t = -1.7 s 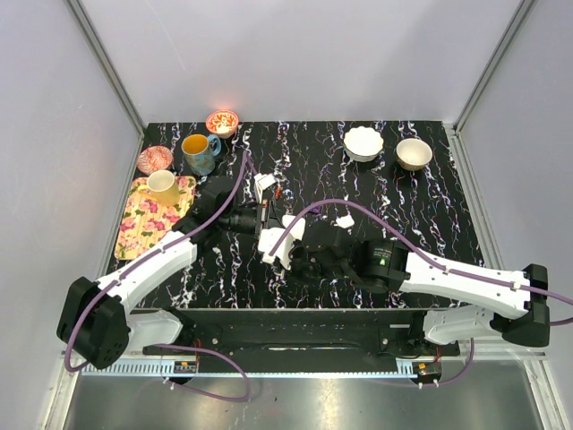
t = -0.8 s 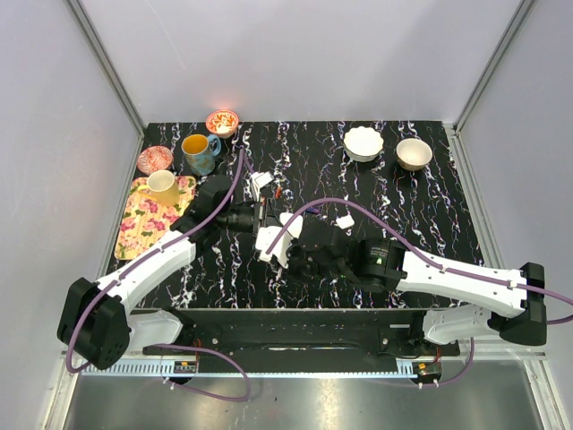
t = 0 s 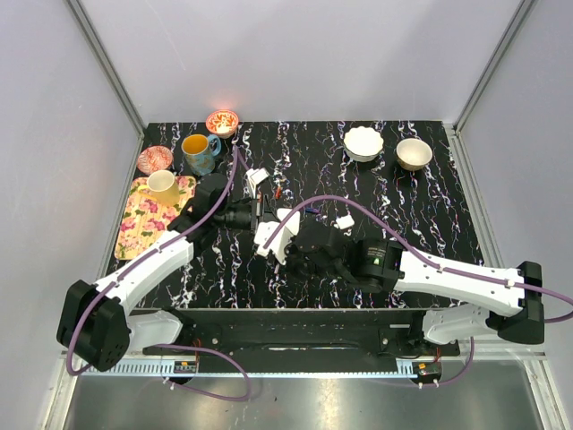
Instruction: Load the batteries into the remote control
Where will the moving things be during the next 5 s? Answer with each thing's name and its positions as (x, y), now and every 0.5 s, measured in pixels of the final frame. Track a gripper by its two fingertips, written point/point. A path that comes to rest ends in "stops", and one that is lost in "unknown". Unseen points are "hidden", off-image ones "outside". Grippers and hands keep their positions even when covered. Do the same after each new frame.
white remote control: (285, 236) (284, 234) (284, 234) (283, 236) (280, 232) (263, 236) (251, 240) (250, 244) stops
dark battery: (278, 269) (277, 268) (283, 282) (299, 318) (304, 331) (304, 331) (304, 331) (304, 331) (305, 332) stops
robot's left gripper: (295, 238)/(296, 237) (295, 237)/(296, 236) (295, 233)/(296, 233) (296, 234)/(297, 233) (288, 229)/(289, 227) (269, 228)/(271, 227) (256, 237)/(258, 235) (255, 242)/(257, 240) stops
robot's right gripper: (274, 266)/(276, 261) (276, 271)/(280, 259) (274, 273)/(282, 252) (275, 260)/(286, 238) (294, 239)/(312, 219) (306, 262)/(322, 252) (299, 312)/(313, 305) (294, 323)/(304, 318) (296, 324)/(305, 320) (301, 324)/(307, 322) (303, 325)/(305, 324)

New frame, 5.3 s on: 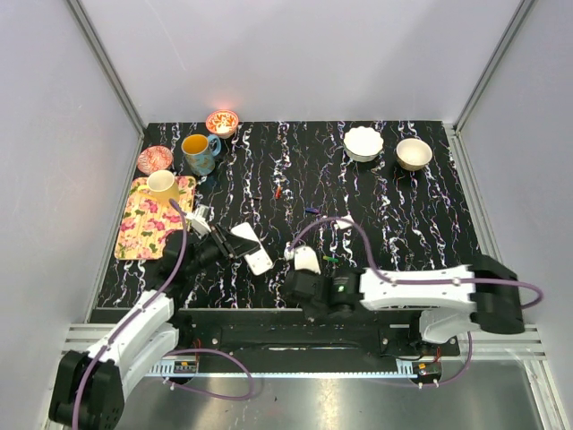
white remote control: (252, 249) (269, 237) (283, 238) (289, 245) (290, 246) (291, 245) (290, 243) (289, 241) (288, 240) stops
dark battery: (310, 318) (308, 261) (299, 280) (295, 291) (289, 293) (289, 292) (284, 284) (283, 279) (281, 277) stops
robot's left gripper: (257, 245)/(259, 243) (278, 235)/(278, 233) (299, 235)/(299, 235) (299, 249)/(300, 248) (300, 250)/(301, 250) (301, 248)/(302, 248) (302, 245)/(302, 245) (300, 244)/(301, 243) (300, 242)/(301, 241) (300, 240)/(301, 240) (300, 237)/(301, 236)
robot's right gripper: (306, 306)/(307, 306) (295, 252)/(296, 250) (275, 263)/(275, 261) (279, 270)/(279, 269) (275, 275)/(275, 273) (277, 273)/(277, 272) (277, 269)/(277, 267) (279, 268)/(280, 266) (279, 270)/(281, 263) (280, 273)/(284, 259) (278, 278)/(285, 254)

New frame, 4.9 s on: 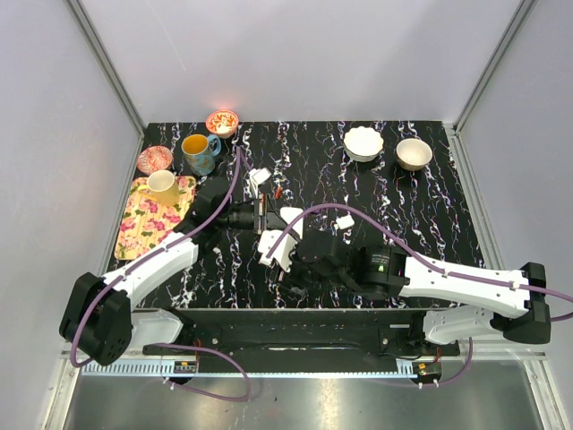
white remote control: (289, 236) (289, 238) (289, 238) (285, 234) (283, 222) stops
dark battery: (281, 275) (283, 265) (287, 259) (288, 255) (290, 242) hidden hidden hidden hidden hidden hidden
robot's left gripper: (300, 237)/(301, 237) (300, 240)/(301, 239) (300, 238)/(301, 238) (293, 232)/(294, 230) (292, 219)/(293, 218) stops
robot's right gripper: (278, 278)/(285, 255) (276, 268)/(289, 239) (290, 239)/(314, 214) (289, 245)/(318, 234) (286, 255)/(313, 246) (284, 242)/(308, 236) (281, 244)/(301, 240) (283, 242)/(301, 239) (285, 242)/(298, 240) stops

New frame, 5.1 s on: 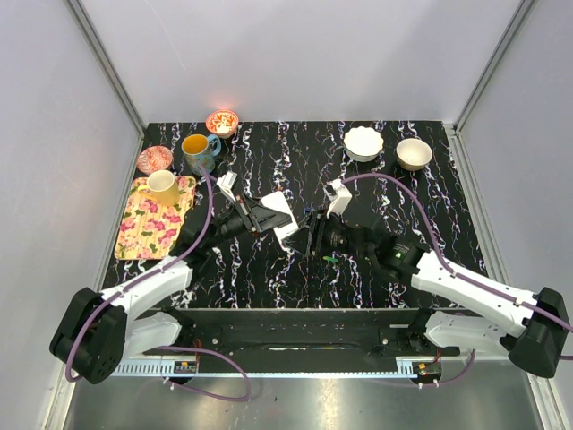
robot's right gripper: (285, 242)/(296, 240) (284, 241)/(294, 239) (283, 239)/(294, 237) (284, 239)/(296, 236) (284, 240)/(295, 238) (284, 242)/(298, 240) (285, 242)/(305, 240) (286, 242)/(305, 240) (286, 239)/(301, 236) (288, 237)/(297, 235) (289, 238)/(310, 235)

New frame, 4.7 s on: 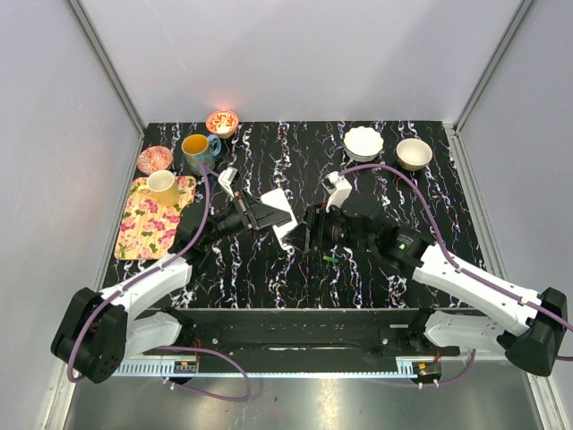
white remote control: (280, 219) (281, 223) (274, 236) (261, 248) (261, 249) (261, 249) (261, 251) (270, 245) (280, 238) (284, 235) (285, 235)
dark battery: hidden (290, 246) (283, 256) (273, 267) (272, 268) (273, 268) (273, 268) (279, 264) (288, 258) hidden hidden
robot's left gripper: (291, 215)/(291, 213) (290, 220)/(290, 218) (279, 233)/(280, 232) (267, 242)/(268, 241) (267, 246)/(268, 245) (267, 244)/(268, 244) (267, 245)/(268, 245) (270, 243)/(272, 242) (286, 235)/(287, 234) (296, 231)/(296, 230) (299, 231)/(299, 230)
robot's right gripper: (286, 238)/(303, 234) (298, 232)/(322, 230) (327, 241)/(352, 240) (325, 258)/(348, 255) (320, 259)/(343, 260) (321, 257)/(341, 259) (324, 256)/(338, 258) (326, 234)/(340, 233) (305, 252)/(317, 242) (301, 240)/(314, 229) (299, 250)/(311, 239)

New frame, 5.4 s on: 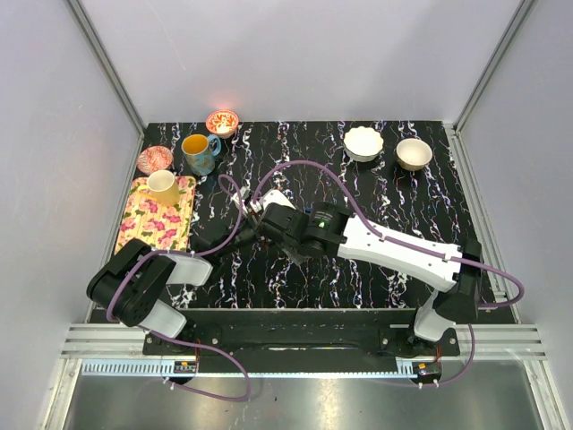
white remote control: (285, 235) (285, 235) (285, 235) (285, 235) (285, 235) (285, 234) (288, 233) (288, 228) (283, 222) stops
dark battery: hidden hidden hidden hidden hidden hidden (301, 251) (299, 245) (296, 239) stops
green battery: hidden hidden hidden hidden hidden hidden (300, 248) (298, 242) (294, 236) stops
robot's left gripper: (299, 230)/(299, 228) (298, 229)/(298, 227) (298, 229)/(299, 227) (298, 228)/(299, 227) (298, 228)/(298, 226) (298, 228)/(298, 227) (299, 228)/(299, 227) (297, 224)/(297, 222) (288, 216)/(288, 215) stops
robot's right gripper: (298, 251)/(310, 240) (296, 251)/(308, 240) (295, 248)/(308, 238) (295, 248)/(308, 238) (294, 249)/(309, 236) (292, 248)/(311, 233) (284, 239)/(306, 223) (325, 225)/(351, 224) (312, 231)/(328, 237) (302, 232)/(315, 239) (302, 225)/(312, 233)

